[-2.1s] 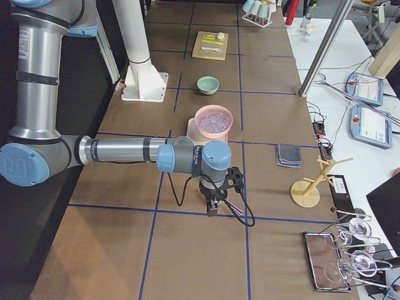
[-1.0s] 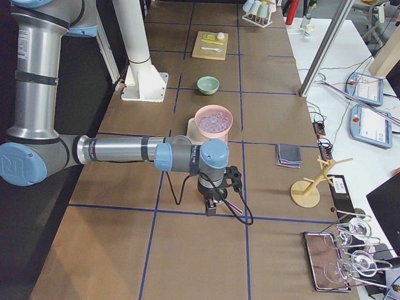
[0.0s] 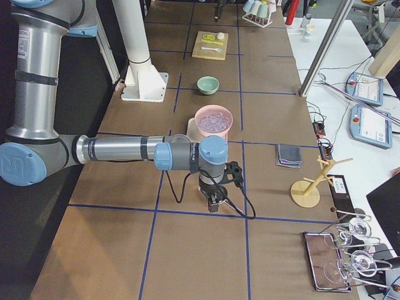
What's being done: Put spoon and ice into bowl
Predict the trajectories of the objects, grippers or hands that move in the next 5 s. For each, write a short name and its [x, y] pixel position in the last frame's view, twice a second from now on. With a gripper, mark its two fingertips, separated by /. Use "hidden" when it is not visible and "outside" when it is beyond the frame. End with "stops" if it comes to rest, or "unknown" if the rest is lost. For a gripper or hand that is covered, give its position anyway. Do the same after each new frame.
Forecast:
white spoon: [212, 49] [212, 49] [212, 49] [212, 49] [212, 49] [212, 49] [212, 49] [212, 51] [213, 52] [213, 56] [211, 68]
robot's left gripper: [217, 23]/[214, 26] [216, 41]/[213, 46] [214, 47]/[210, 53] [213, 49]/[209, 54] [212, 50]/[209, 54] [211, 51]/[209, 54] [210, 52]/[209, 53] [210, 52]/[209, 53] [209, 52]/[208, 53] [210, 59]/[210, 60] [209, 73]/[208, 74]

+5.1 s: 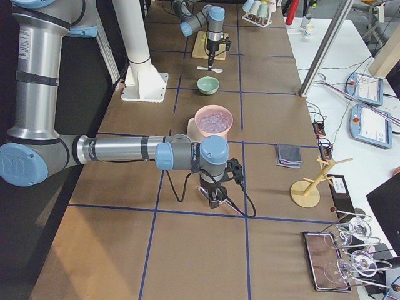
white spoon: [211, 69] [207, 76] [203, 82] [202, 83] hidden hidden hidden hidden hidden [202, 83] hidden
clear ice cube: [214, 124] [214, 124] [214, 124] hidden hidden hidden [214, 124] [214, 124] [214, 124] [214, 124] [215, 115]
robot's left gripper: [209, 74]/[208, 75] [204, 80]/[204, 81] [203, 80]/[202, 82] [205, 77]/[204, 82] [218, 62]/[217, 67] [224, 44]/[222, 49] [223, 32]/[220, 36] stops
robot's right gripper: [206, 183]/[212, 203] [206, 182]/[212, 203] [206, 182]/[212, 202] [207, 174]/[212, 194] [215, 142]/[215, 160] [221, 116]/[220, 131] [217, 103]/[216, 116] [213, 108]/[212, 120] [214, 113]/[213, 123] [214, 116]/[213, 125] [214, 119]/[214, 122]

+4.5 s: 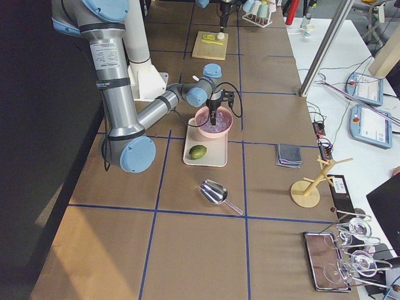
clear ice cube: [214, 124] [215, 115] [215, 106] [210, 87] hidden hidden hidden hidden [209, 89] stops
robot's left gripper: [223, 31]/[220, 35] [223, 30]/[220, 34] [223, 30]/[220, 34] [223, 26]/[220, 30] [223, 25]/[220, 29] [223, 25]/[220, 29] [224, 21]/[220, 25] [226, 11]/[222, 16] [226, 7]/[222, 11] [224, 6]/[221, 11] [223, 3]/[221, 8]
robot's right gripper: [214, 116]/[213, 125] [214, 119]/[214, 122] [216, 103]/[215, 106] [212, 82]/[211, 85] [212, 78]/[211, 81] [211, 74]/[208, 84] [218, 80]/[213, 93] [225, 109]/[224, 125] [221, 147]/[224, 166] [217, 183]/[222, 204] [219, 186]/[224, 207]

